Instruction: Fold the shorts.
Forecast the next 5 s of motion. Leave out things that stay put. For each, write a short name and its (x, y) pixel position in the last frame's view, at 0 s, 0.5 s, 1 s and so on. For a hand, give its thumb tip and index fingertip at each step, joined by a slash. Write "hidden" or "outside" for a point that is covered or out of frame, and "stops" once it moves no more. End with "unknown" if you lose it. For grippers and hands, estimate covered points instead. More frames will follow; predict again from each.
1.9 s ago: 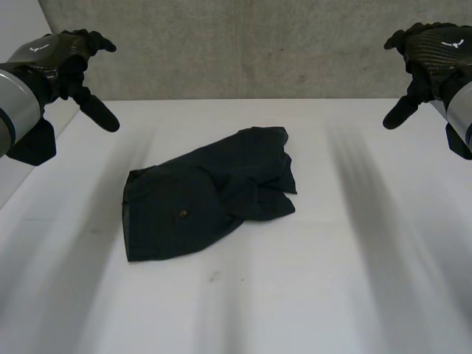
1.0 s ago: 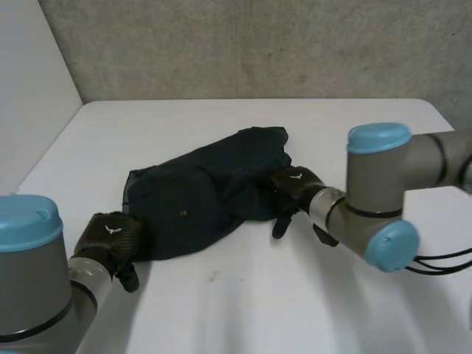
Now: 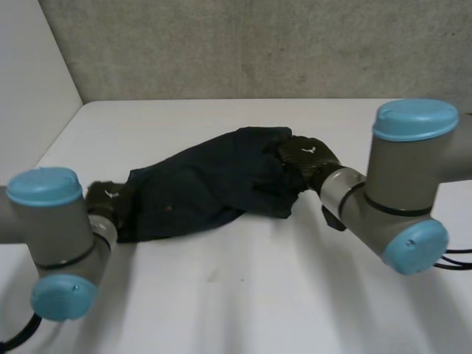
dark green shorts: (210, 187) (185, 192) (192, 223) (204, 237) (201, 236) (204, 227) (218, 232) (234, 242) (251, 252) (249, 251) (235, 238)
left robot hand: (127, 235)/(133, 214) (220, 178)/(234, 152) (285, 174)/(310, 140) (181, 301)/(203, 250) (150, 327)/(166, 290) (146, 319)/(160, 289) (153, 284)/(167, 257) (164, 242)/(177, 218) (174, 201)/(187, 179) (171, 203)/(185, 182) (163, 179)/(177, 160)
right robot hand: (286, 179)/(271, 153) (332, 200)/(320, 153) (365, 210)/(351, 149) (326, 239)/(302, 202) (312, 238)/(292, 215) (319, 227)/(303, 206) (325, 224)/(306, 200) (331, 223)/(306, 195) (337, 221)/(306, 190) (316, 218)/(296, 178) (312, 216)/(290, 177)

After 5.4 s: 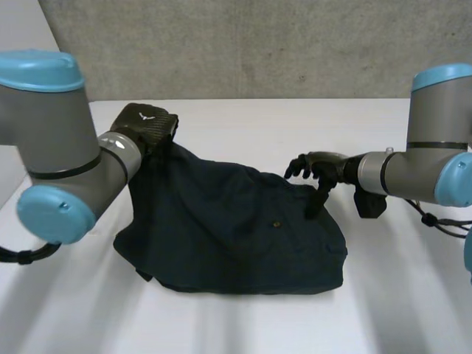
dark green shorts: (223, 228) (223, 236) (244, 235) (234, 114) (235, 112) (243, 177) (241, 188) (242, 189) (242, 186) stops
left robot hand: (157, 161)/(170, 142) (150, 167)/(167, 145) (152, 194)/(167, 173) outside (177, 206)/(189, 181) (160, 222)/(172, 195) (138, 241)/(153, 205) (141, 249)/(157, 208) (144, 237)/(156, 213) (143, 205)/(154, 183) (143, 203)/(157, 180)
right robot hand: (310, 215)/(286, 176) (317, 202)/(289, 154) (329, 188)/(309, 162) (338, 83)/(326, 67) (325, 131)/(313, 112) (320, 219)/(307, 195) (327, 237)/(312, 206) (329, 242)/(312, 210) (331, 234)/(317, 209) (330, 248)/(311, 206) (338, 236)/(316, 193)

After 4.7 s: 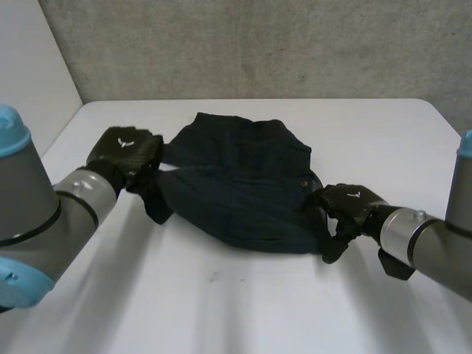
dark green shorts: (238, 186) (241, 183) (246, 182) (250, 153) (233, 29) (238, 119) (243, 210) (246, 264) (245, 264) (245, 262) (246, 260)
left robot hand: (145, 190)/(157, 167) (143, 212)/(157, 189) (146, 221)/(161, 198) (165, 187)/(178, 163) outside outside outside (154, 206)/(177, 153) (165, 212)/(180, 184) (150, 214)/(165, 192) (140, 212)/(158, 182)
right robot hand: (328, 259)/(305, 206) (344, 222)/(323, 184) (353, 190)/(335, 164) (342, 154)/(328, 130) (349, 62)/(333, 30) (354, 130)/(330, 88) (359, 198)/(327, 145) (357, 210)/(329, 156) (335, 196)/(315, 162) (311, 181)/(296, 163) (302, 162)/(285, 145)

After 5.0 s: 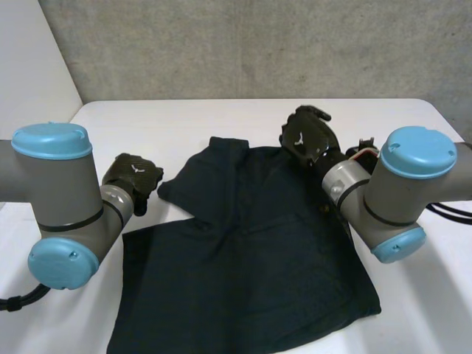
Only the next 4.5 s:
dark green shorts: (246, 260) (246, 258) (246, 258) (246, 258) (246, 259) (254, 265) (261, 270) (274, 254) (286, 210) (279, 212)
left robot hand: (140, 212)/(158, 182) (141, 218)/(159, 190) (146, 231)/(169, 179) (146, 280)/(171, 225) (146, 320)/(172, 266) (144, 330)/(168, 284) (141, 339)/(165, 302) (167, 278)/(187, 247) (216, 166)/(227, 145) (211, 177)/(229, 125)
right robot hand: (302, 162)/(285, 145) (313, 177)/(290, 140) (356, 220)/(329, 160) (354, 267)/(330, 226) (355, 307)/(334, 281) (370, 318)/(347, 290) (385, 328)/(360, 299) (395, 275)/(373, 249) (364, 178)/(349, 156) (361, 234)/(345, 181)

